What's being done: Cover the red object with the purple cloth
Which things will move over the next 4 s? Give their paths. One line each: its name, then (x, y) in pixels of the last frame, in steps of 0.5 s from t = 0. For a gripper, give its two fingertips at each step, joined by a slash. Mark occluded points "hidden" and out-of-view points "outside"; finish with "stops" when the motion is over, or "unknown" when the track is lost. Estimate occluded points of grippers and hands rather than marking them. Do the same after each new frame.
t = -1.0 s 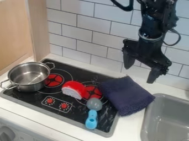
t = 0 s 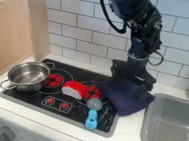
purple cloth: (126, 95) (126, 94) (124, 93) (116, 90) (99, 84) (84, 80) (73, 77) stops
red and white toy sushi: (74, 90) (74, 90) (74, 90) (74, 90) (73, 90) (70, 91) (63, 90) stops
gray spoon with blue handle: (93, 113) (93, 113) (93, 113) (92, 113) (89, 113) (90, 117) (94, 118) stops
black robot gripper: (115, 88)/(138, 100) (111, 90)/(132, 102) (110, 88)/(131, 100) (99, 85)/(121, 96) (79, 79)/(101, 87) (67, 76)/(89, 83) (58, 74)/(80, 80) (57, 72)/(80, 77) (57, 64)/(80, 68)

